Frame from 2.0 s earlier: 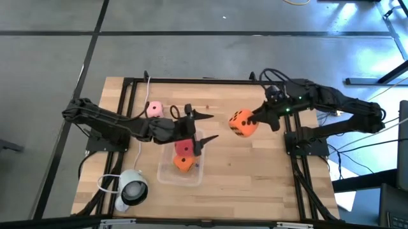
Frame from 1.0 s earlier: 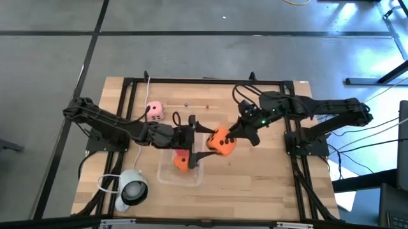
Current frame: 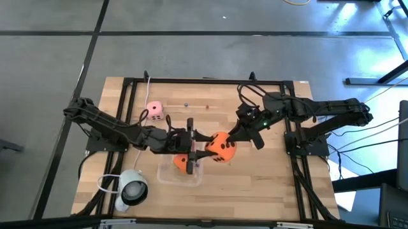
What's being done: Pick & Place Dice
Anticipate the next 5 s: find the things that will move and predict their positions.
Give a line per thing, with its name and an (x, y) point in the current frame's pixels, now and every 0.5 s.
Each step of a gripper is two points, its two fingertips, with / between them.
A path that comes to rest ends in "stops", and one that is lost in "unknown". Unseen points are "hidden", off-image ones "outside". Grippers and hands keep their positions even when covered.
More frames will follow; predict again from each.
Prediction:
large orange die: (221, 147) (217, 141) (207, 138) (193, 138) (184, 162) (182, 168) (181, 171) (180, 174) (178, 174) stops
robot's left gripper: (224, 138)/(225, 146) (215, 133)/(217, 140) (198, 130)/(199, 132) (184, 137)/(184, 137) (178, 158)/(178, 158) (178, 164)/(178, 164) (177, 167)/(177, 167) (176, 169)/(177, 173) (177, 162)/(179, 166) (171, 127)/(172, 130) (162, 112)/(164, 116)
robot's right gripper: (223, 138)/(223, 136) (221, 138)/(219, 131) (220, 134)/(219, 126) (220, 133)/(219, 126) (226, 137)/(226, 129) (226, 135)/(227, 127) (227, 137)/(227, 128) (227, 139)/(228, 130) stops

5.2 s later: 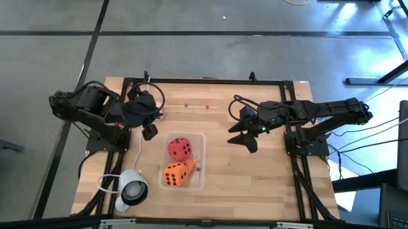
robot's left gripper: (162, 110)/(163, 113) (166, 117)/(169, 123) (170, 125)/(173, 130) (170, 125)/(173, 131) (173, 126)/(175, 131) (176, 129)/(178, 135) (177, 130)/(179, 136) (177, 131)/(179, 137) (179, 128)/(181, 133) (187, 103)/(190, 108) (201, 93)/(204, 98)
robot's right gripper: (228, 142)/(228, 132) (221, 123)/(224, 114) (209, 108)/(214, 103) (205, 108)/(211, 103) (205, 109)/(209, 105) (204, 109)/(208, 106) (204, 110)/(208, 107) (198, 107)/(203, 104) (197, 110)/(200, 107) (207, 114)/(211, 110) (236, 106)/(240, 102)

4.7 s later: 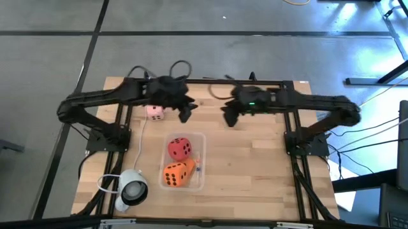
robot's left gripper: (194, 99)/(197, 104) (202, 96)/(206, 101) (202, 101)/(207, 105) (202, 98)/(207, 102) (200, 98)/(205, 101) (199, 99)/(204, 101) (198, 97)/(203, 99) (198, 100)/(203, 102) stops
robot's right gripper: (220, 109)/(224, 105) (243, 106)/(246, 102) (244, 112)/(247, 107) (244, 113)/(247, 108) (245, 117)/(248, 112) (245, 120)/(248, 115) (245, 120)/(248, 115) (245, 121)/(247, 116) stops

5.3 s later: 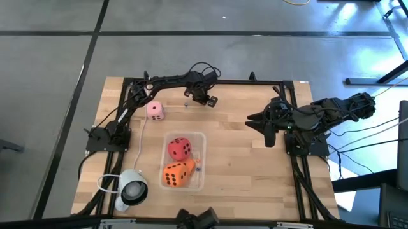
robot's left gripper: (201, 103)/(203, 103) (204, 111)/(204, 111) (207, 125)/(207, 125) (209, 126)/(209, 126) (211, 112)/(211, 113) (192, 134)/(192, 134) (189, 153)/(189, 154) (189, 158)/(189, 158) (189, 158)/(189, 158) (190, 152)/(190, 154) (189, 152)/(189, 160)

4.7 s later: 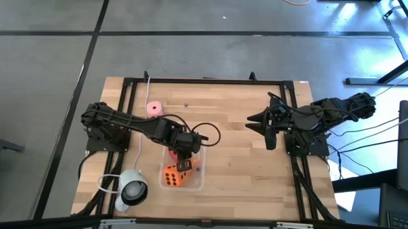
robot's left gripper: (189, 152)/(190, 156) (190, 148)/(191, 158) (187, 114)/(192, 121) (185, 93)/(191, 98) (183, 97)/(188, 102) (182, 100)/(189, 105) (183, 101)/(190, 106) (184, 103)/(189, 107) (183, 104)/(186, 107) (185, 104)/(187, 105) (186, 105)/(187, 106)

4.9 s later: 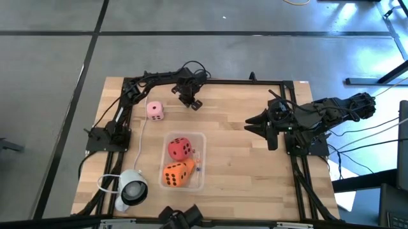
robot's left gripper: (186, 105)/(186, 105) (186, 108)/(186, 108) (188, 106)/(188, 106) (189, 105)/(189, 105) (185, 132)/(185, 132) (184, 163)/(184, 163) (186, 174)/(186, 174) (188, 172)/(188, 172) (189, 170)/(188, 172) (189, 166)/(188, 173) (184, 144)/(186, 154)
robot's right gripper: (245, 128)/(246, 122) (245, 128)/(246, 122) (245, 128)/(246, 122) (245, 128)/(246, 122) (245, 128)/(246, 122) (244, 128)/(245, 122) (237, 133)/(238, 127) stops

